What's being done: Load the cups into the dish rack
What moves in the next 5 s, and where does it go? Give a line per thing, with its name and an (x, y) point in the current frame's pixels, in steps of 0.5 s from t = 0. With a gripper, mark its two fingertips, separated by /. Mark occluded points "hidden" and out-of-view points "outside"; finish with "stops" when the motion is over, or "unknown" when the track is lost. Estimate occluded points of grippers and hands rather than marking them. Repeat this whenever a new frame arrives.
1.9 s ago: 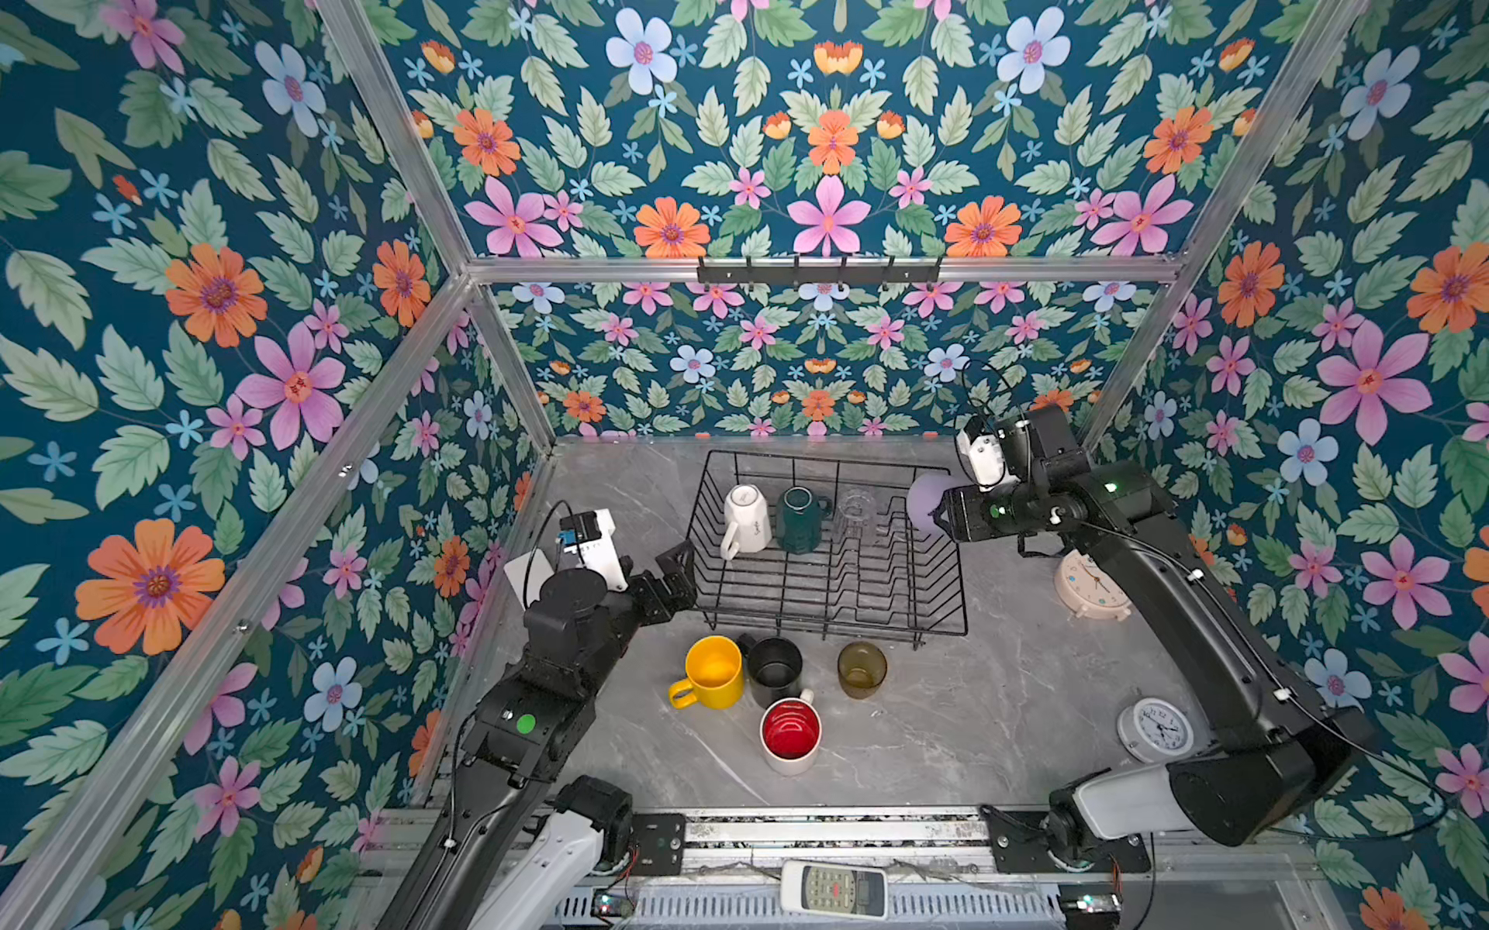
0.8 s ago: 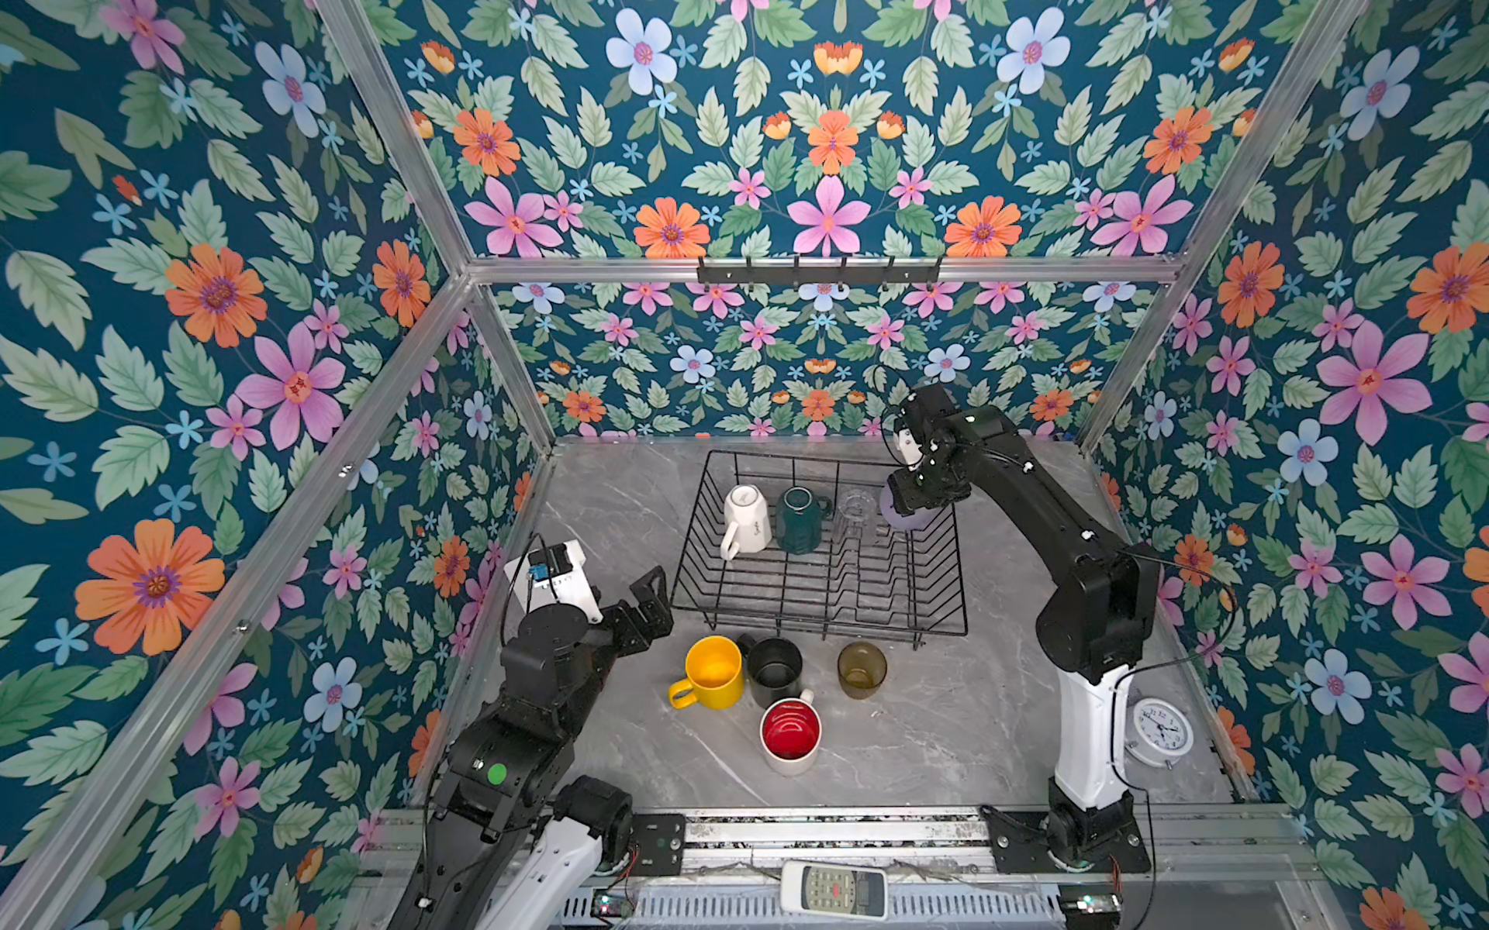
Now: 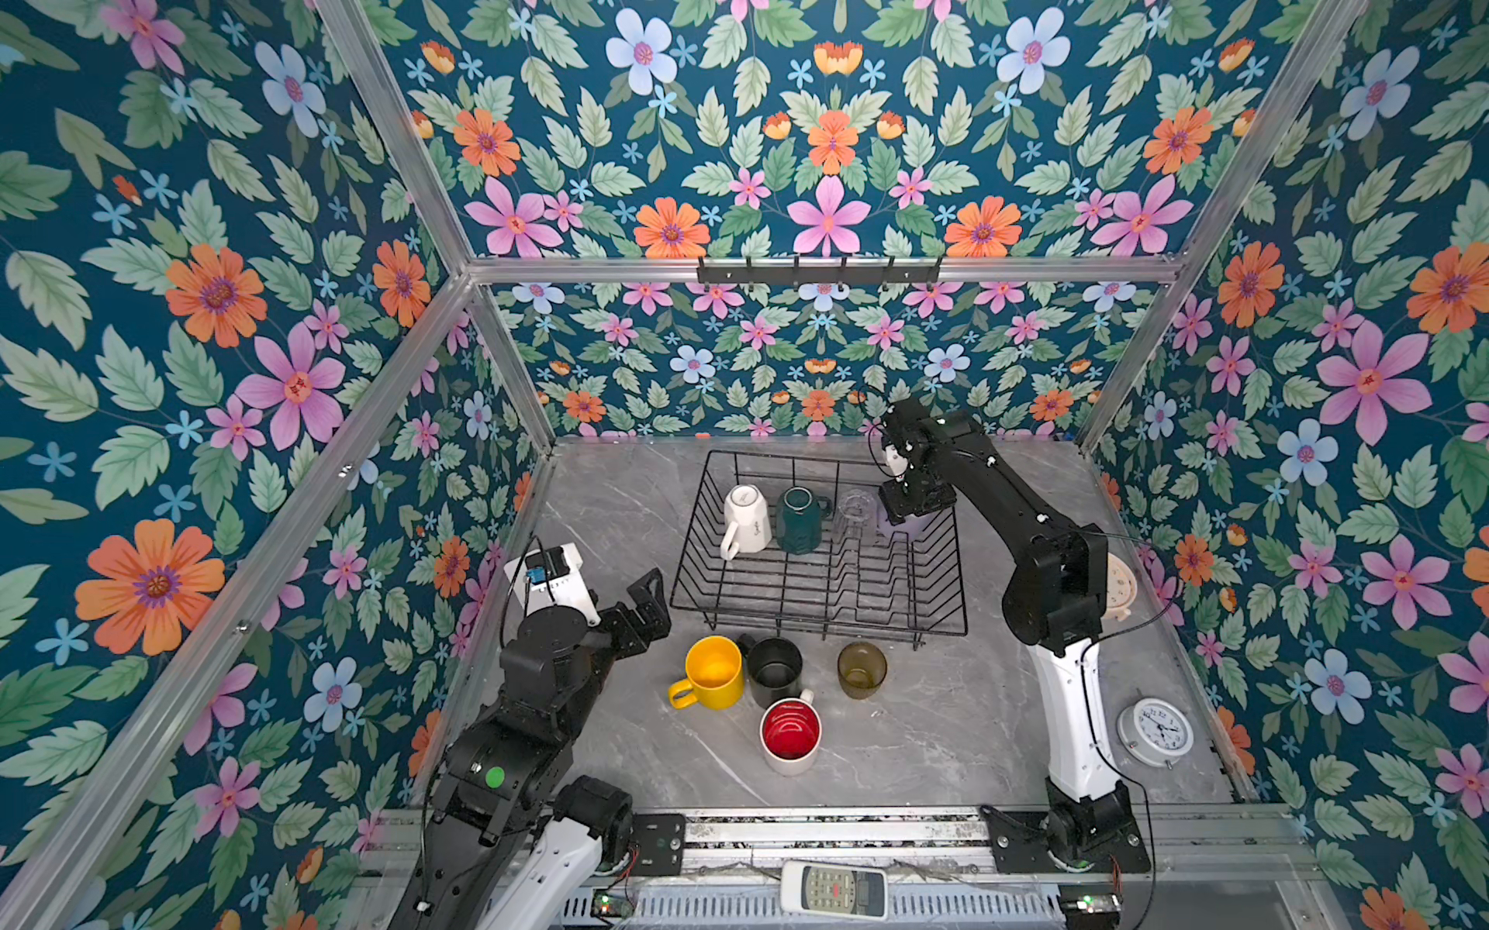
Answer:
robot's left gripper: (598, 592)/(660, 574) (597, 595)/(660, 577) (597, 598)/(660, 579) (596, 607)/(659, 587) (617, 629)/(677, 612) (646, 660)/(694, 648) (659, 672)/(701, 663) (674, 663)/(705, 658) (679, 669)/(702, 666) (687, 670)/(698, 669) (687, 674)/(690, 673)
robot's right gripper: (896, 520)/(930, 508) (894, 521)/(930, 509) (892, 518)/(934, 504) (900, 509)/(946, 498) (907, 533)/(957, 530) (909, 547)/(959, 546) (914, 558)/(965, 557) stops

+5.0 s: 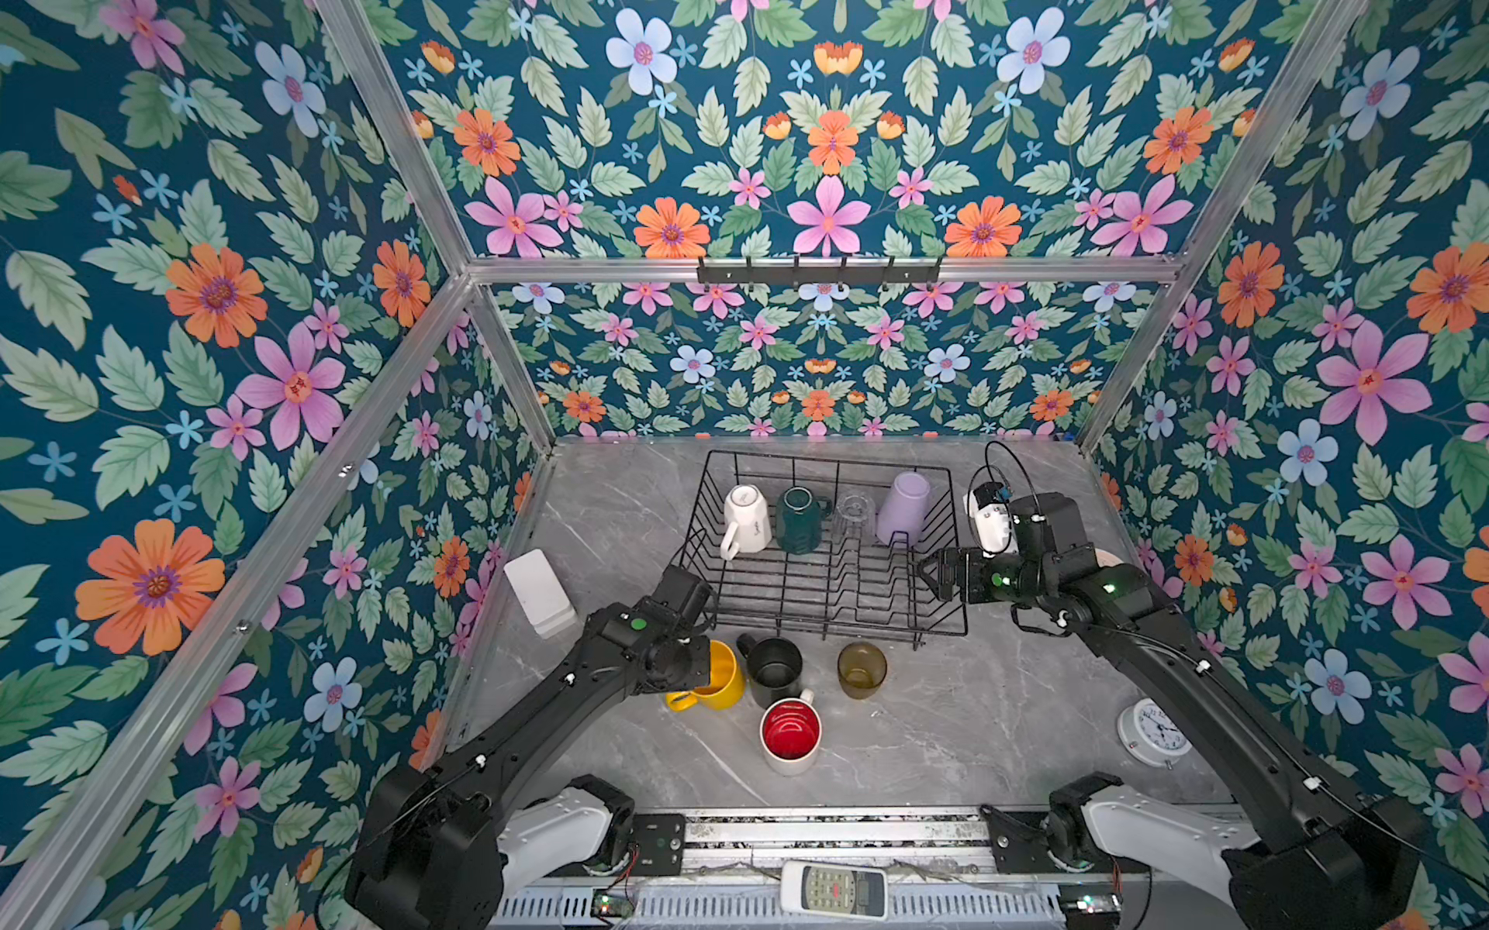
yellow mug: (710, 674) (705, 646) (768, 603) (823, 580) (835, 572) (835, 572) (834, 573) (832, 576) (831, 579) (848, 575) (893, 565)
robot's left gripper: (687, 674)/(690, 673) (678, 646)/(681, 645) (740, 597)/(743, 597) (801, 571)/(802, 571) (811, 570)/(812, 570) (813, 569)/(813, 568) (813, 569)/(813, 569) (813, 572)/(814, 572) (813, 571)/(814, 571) (811, 568)/(814, 568) (788, 560)/(809, 559)
robot's right gripper: (918, 569)/(968, 567) (917, 566)/(965, 564) (906, 567)/(940, 559) (903, 576)/(914, 557) (890, 575)/(896, 547) (855, 577)/(861, 548) (831, 584)/(836, 555) (822, 590)/(822, 565) (822, 591)/(822, 564) (827, 583)/(832, 559) (872, 565)/(888, 545)

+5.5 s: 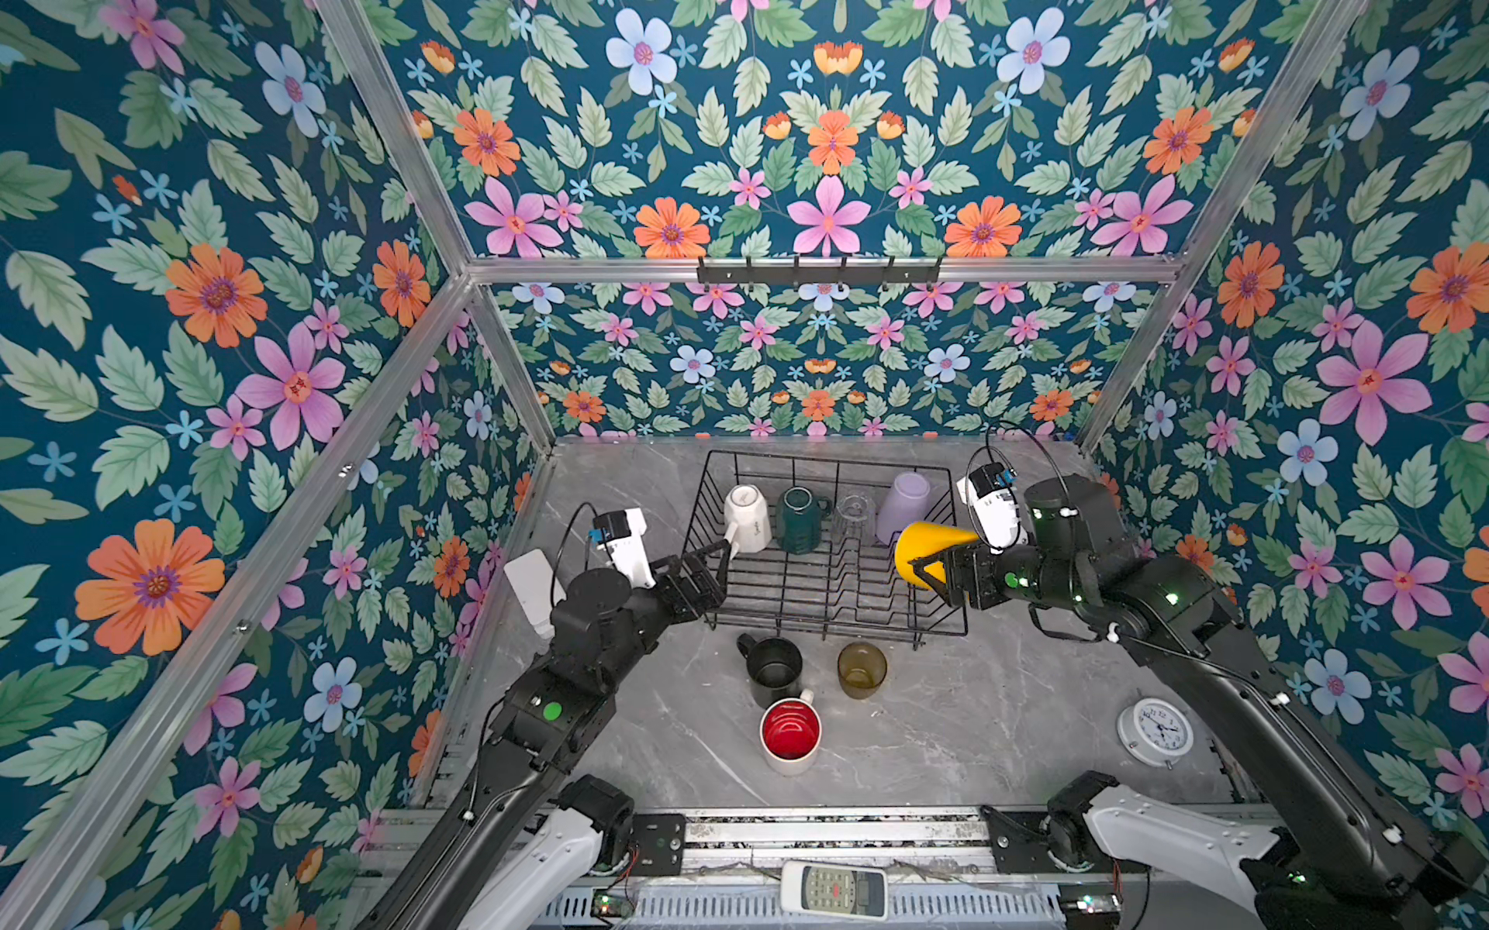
yellow mug: (938, 556) (938, 554) (922, 557) (913, 563) (909, 567) (905, 571) stops
robot's left gripper: (679, 558)/(728, 545) (637, 578)/(690, 560) (623, 586)/(678, 566) (619, 591)/(675, 570) (615, 591)/(670, 569) (613, 591)/(669, 569) (613, 593)/(669, 571) (612, 595)/(668, 572) (611, 597)/(667, 574) (610, 599)/(666, 576) (624, 598)/(677, 577)
robot's right gripper: (917, 565)/(962, 552) (919, 559)/(968, 544) (902, 563)/(948, 545) (890, 575)/(932, 556) (885, 579)/(927, 561) (880, 582)/(921, 564) (880, 585)/(921, 567) (881, 585)/(923, 568) (882, 586)/(930, 565) (894, 561)/(944, 545) (917, 594)/(968, 582)

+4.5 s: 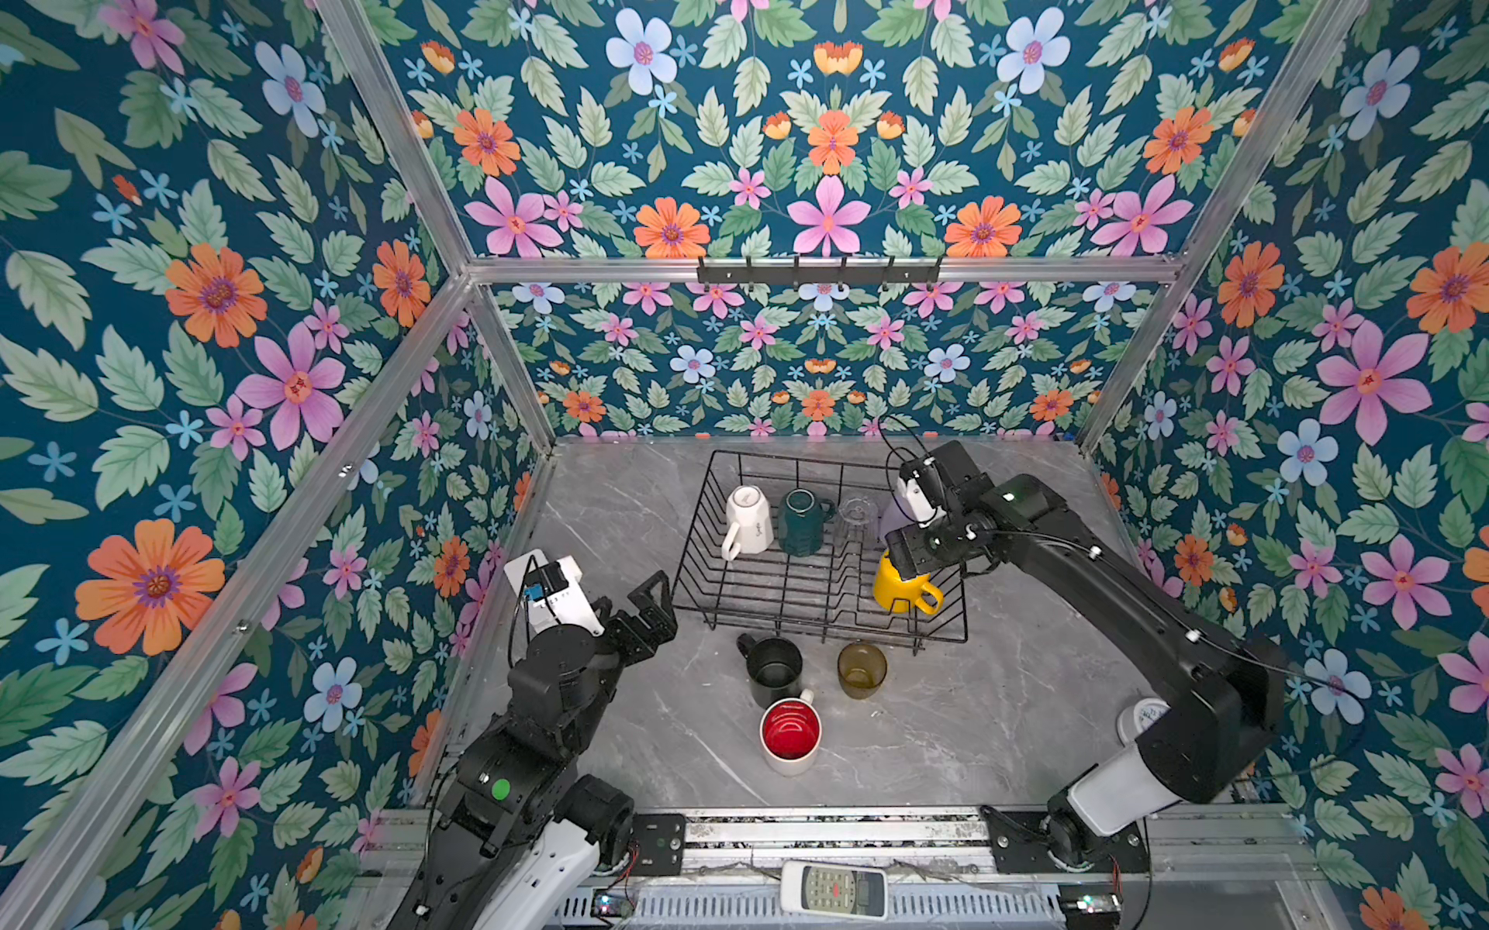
black mug: (772, 667) (772, 667) (772, 667) (772, 667) (772, 667) (772, 667) (772, 667) (772, 667) (770, 669) (758, 660) (739, 642)
robot's left gripper: (610, 599)/(666, 576) (624, 598)/(677, 577) (687, 629)/(722, 620) (711, 656)/(744, 651) (733, 665)/(762, 664) (737, 671)/(762, 670) (745, 667)/(763, 667) (746, 669)/(758, 669) (747, 667)/(750, 667) (735, 660)/(738, 660) (696, 642)/(699, 642)
robot's right gripper: (894, 561)/(944, 545) (917, 594)/(968, 582) (911, 595)/(962, 584) (908, 596)/(959, 585) (910, 602)/(961, 591) (911, 607)/(962, 596) (911, 609)/(962, 598) (912, 611)/(962, 599) (912, 611)/(962, 598) (911, 605)/(961, 593) (896, 588)/(941, 577)

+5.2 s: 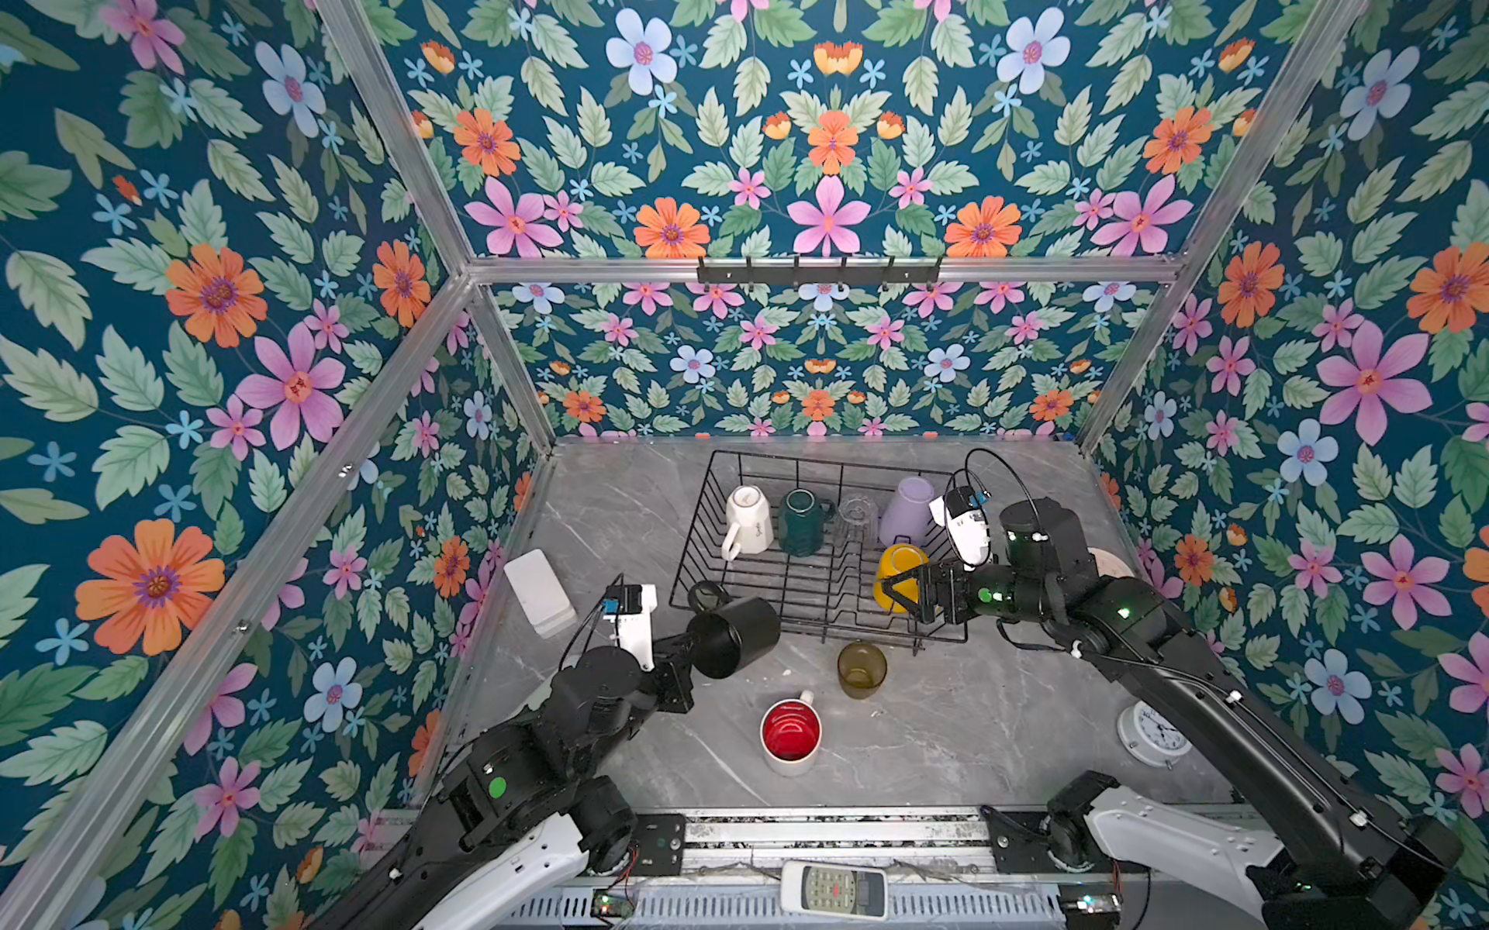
black mug: (731, 635) (775, 616) (812, 611) (818, 603) (823, 598) (828, 598) (828, 598) (827, 599) (830, 596) (850, 576) (867, 558)
robot's left gripper: (697, 637)/(700, 637) (738, 616)/(740, 616) (771, 604)/(772, 605) (773, 588)/(775, 588) (785, 589)/(786, 589) (791, 590)/(791, 590) (791, 590)/(791, 591) (790, 590)/(791, 591) (791, 591)/(792, 592) (789, 583)/(793, 587) (761, 564)/(781, 582)
robot's right gripper: (884, 585)/(923, 575) (860, 593)/(885, 584) (860, 597)/(871, 587) (857, 599)/(863, 593) (848, 591)/(848, 588) (829, 600)/(827, 595) (820, 604)/(816, 599) (817, 603)/(812, 600) (818, 604)/(812, 601) (824, 591)/(822, 590) (856, 558)/(864, 558)

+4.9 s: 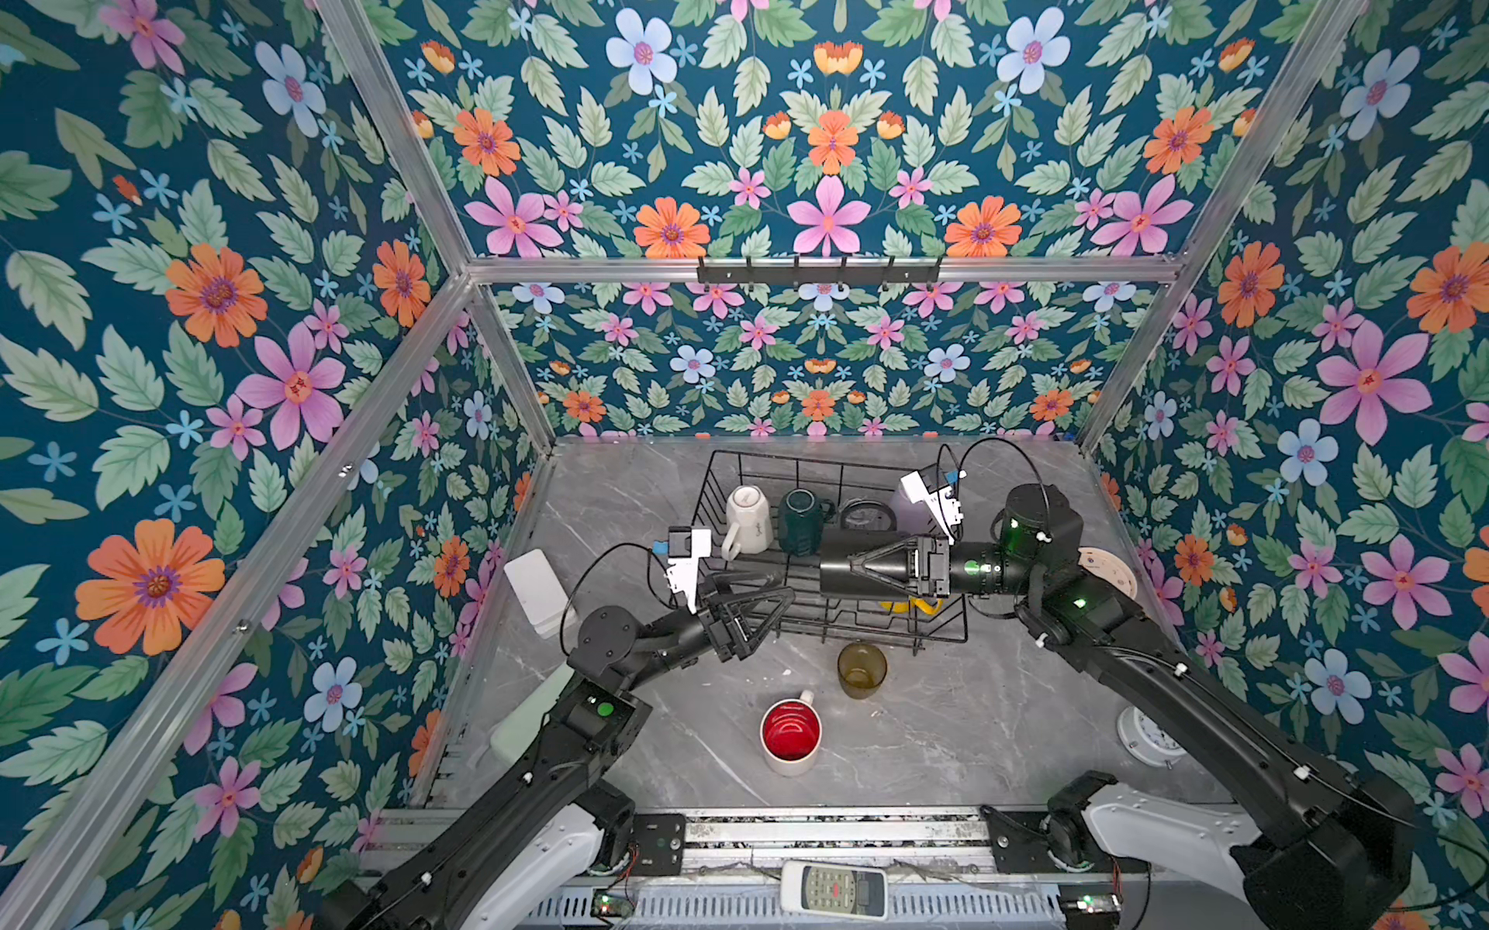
black mug: (866, 560) (856, 552) (816, 547) (774, 552) (752, 565) (748, 573) stops
robot's left gripper: (776, 571)/(790, 589) (656, 565)/(704, 562) (581, 608)/(634, 589) (567, 620)/(622, 600) (559, 626)/(616, 606) stops
robot's right gripper: (853, 563)/(857, 564) (845, 554)/(870, 551) (800, 551)/(840, 540) (756, 558)/(797, 539) (738, 577)/(777, 552) (737, 585)/(774, 558) (737, 593)/(772, 567) (735, 596)/(770, 569) (732, 596)/(767, 569) (726, 593)/(768, 562) (743, 572)/(791, 541)

